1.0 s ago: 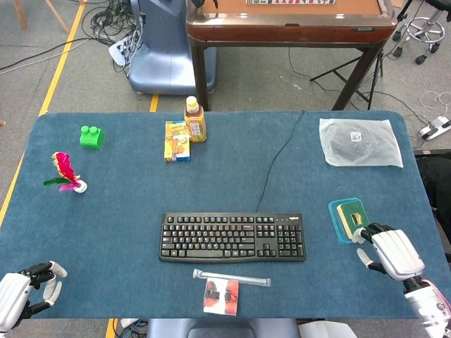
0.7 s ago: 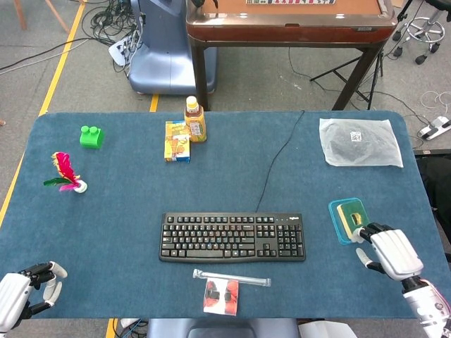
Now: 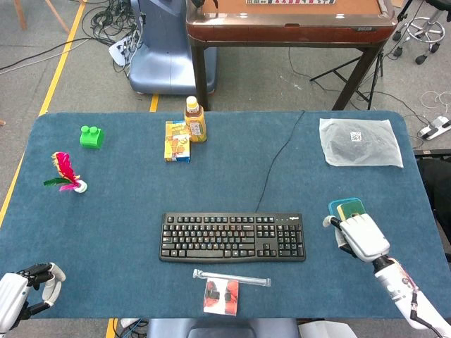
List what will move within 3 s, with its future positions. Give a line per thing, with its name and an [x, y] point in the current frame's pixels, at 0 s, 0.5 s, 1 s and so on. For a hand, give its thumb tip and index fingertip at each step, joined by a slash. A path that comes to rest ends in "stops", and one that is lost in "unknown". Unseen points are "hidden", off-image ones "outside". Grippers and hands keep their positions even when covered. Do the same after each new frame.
left robot hand: [59, 283]/[63, 279] [54, 284]/[56, 281] [54, 284]/[56, 282] [53, 284]/[56, 282] stops
right robot hand: [338, 230]/[325, 225] [302, 222]/[289, 212] [286, 225]/[274, 216] [280, 225]/[269, 218] [279, 227]/[267, 220] [314, 236]/[302, 225] [348, 251]/[337, 234]

